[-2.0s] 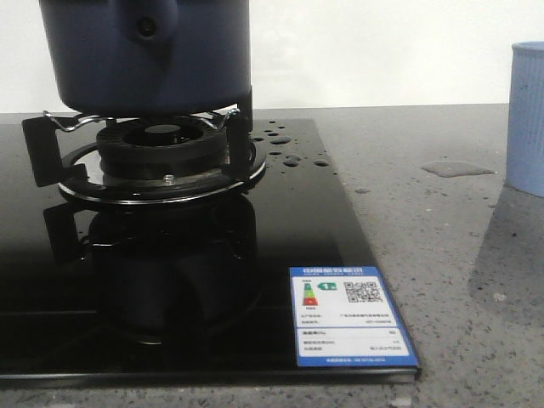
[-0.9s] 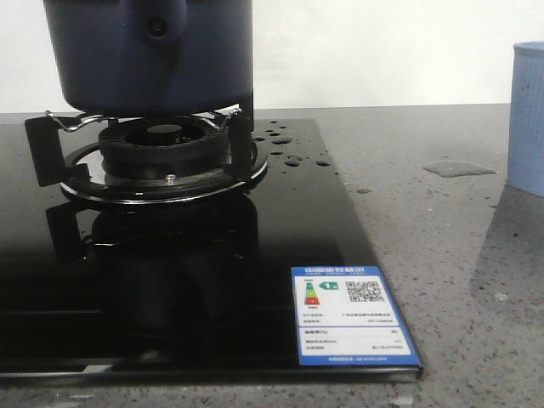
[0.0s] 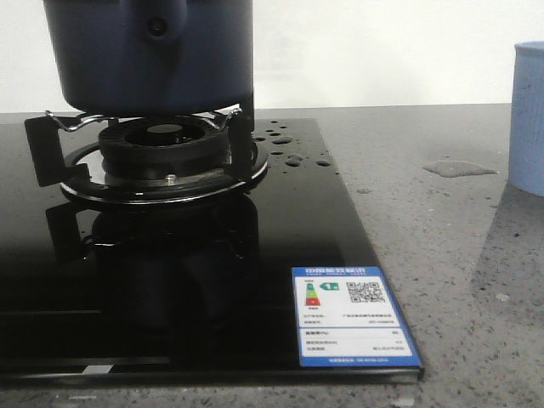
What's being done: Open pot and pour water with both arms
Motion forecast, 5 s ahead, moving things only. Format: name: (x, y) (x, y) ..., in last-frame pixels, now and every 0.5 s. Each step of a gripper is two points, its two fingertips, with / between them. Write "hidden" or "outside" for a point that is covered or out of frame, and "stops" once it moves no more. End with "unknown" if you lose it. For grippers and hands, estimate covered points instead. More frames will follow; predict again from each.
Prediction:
right gripper: outside outside (524, 89)/(542, 85) (508, 104)/(542, 97) outside outside outside outside outside outside outside

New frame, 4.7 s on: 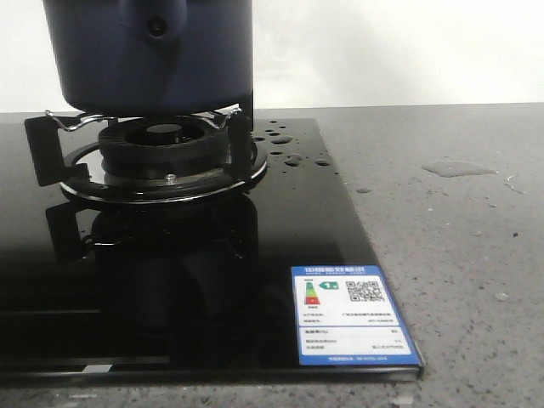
light blue ribbed cup: hidden hidden hidden hidden (527, 65) (517, 100) (505, 128) (502, 131) stops
right gripper: outside outside outside outside (513, 63)/(542, 53) (489, 107)/(542, 92) (463, 69)/(538, 63) outside outside outside outside

